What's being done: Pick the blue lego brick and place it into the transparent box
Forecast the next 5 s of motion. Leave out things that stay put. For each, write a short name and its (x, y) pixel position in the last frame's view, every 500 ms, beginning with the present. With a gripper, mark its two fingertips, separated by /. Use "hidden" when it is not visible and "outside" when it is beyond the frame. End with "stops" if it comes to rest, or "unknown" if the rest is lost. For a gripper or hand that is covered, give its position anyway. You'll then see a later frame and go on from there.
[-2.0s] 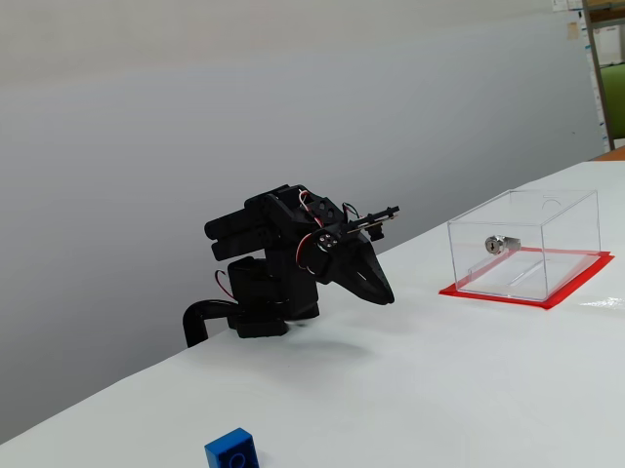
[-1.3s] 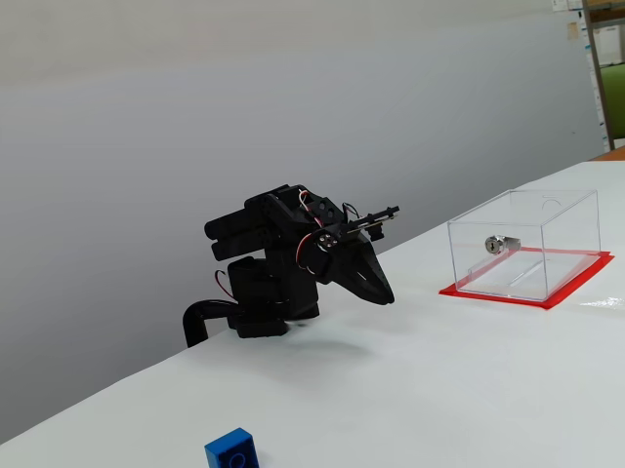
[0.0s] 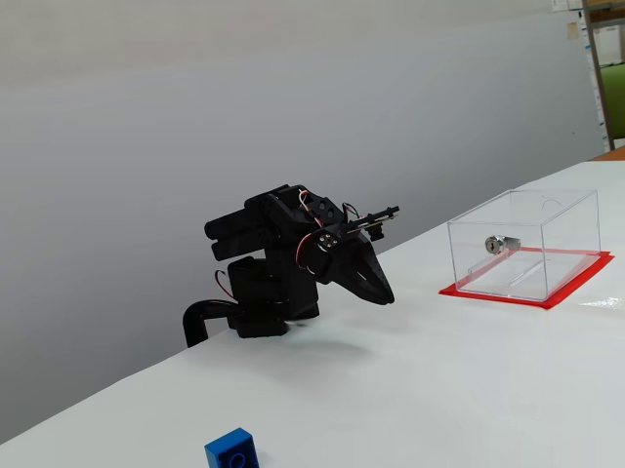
gripper: (386, 321)/(386, 321) (386, 321)/(386, 321) (386, 321)/(386, 321) (386, 321)/(386, 321) (386, 321)/(386, 321) (386, 321)/(386, 321) (386, 321)/(386, 321) (398, 273)/(398, 273) (416, 258)/(416, 258) (406, 270)/(405, 270) (327, 298)/(327, 299)

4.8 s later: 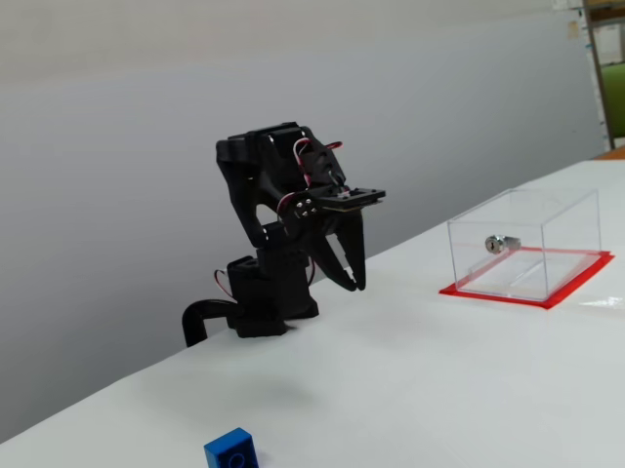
blue lego brick: (232, 454) (232, 454) (232, 454) (232, 454) (232, 454) (232, 454) (232, 454) (232, 454) (232, 454) (239, 457) (246, 459)
gripper: (363, 288)/(362, 288) (307, 306)/(307, 306) (288, 318)/(287, 318) (268, 340)/(268, 340) (234, 382)/(211, 385) (223, 413)/(203, 414) (221, 405)/(193, 410) (239, 434)/(211, 435) (249, 459)/(221, 457) (248, 465)/(224, 463) (246, 464)/(235, 463)

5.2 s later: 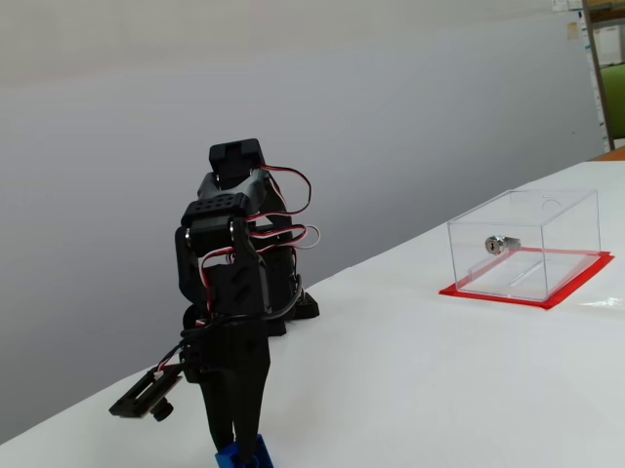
blue lego brick: (245, 459) (251, 368) (292, 218) (382, 99) (460, 85) (484, 113) (508, 142) (519, 219) (523, 272) stops
gripper: (245, 464)/(235, 463) (261, 403)/(247, 405) (291, 198)/(275, 204) (405, 81)/(396, 87) (463, 82)/(464, 82) (501, 135)/(505, 135) (511, 143)/(515, 143) (511, 144)/(521, 144) (511, 144)/(521, 144) (501, 130)/(502, 130) (442, 155)/(442, 155)

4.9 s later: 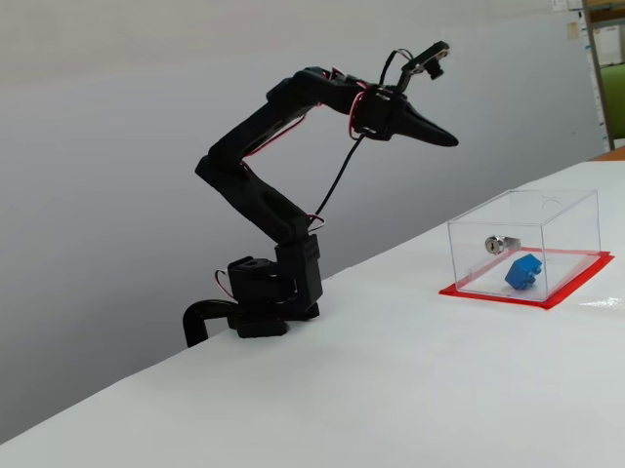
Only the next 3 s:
gripper: (458, 144)/(458, 144) (398, 215)/(398, 215) (389, 303)/(389, 303) (383, 322)/(383, 322) stops

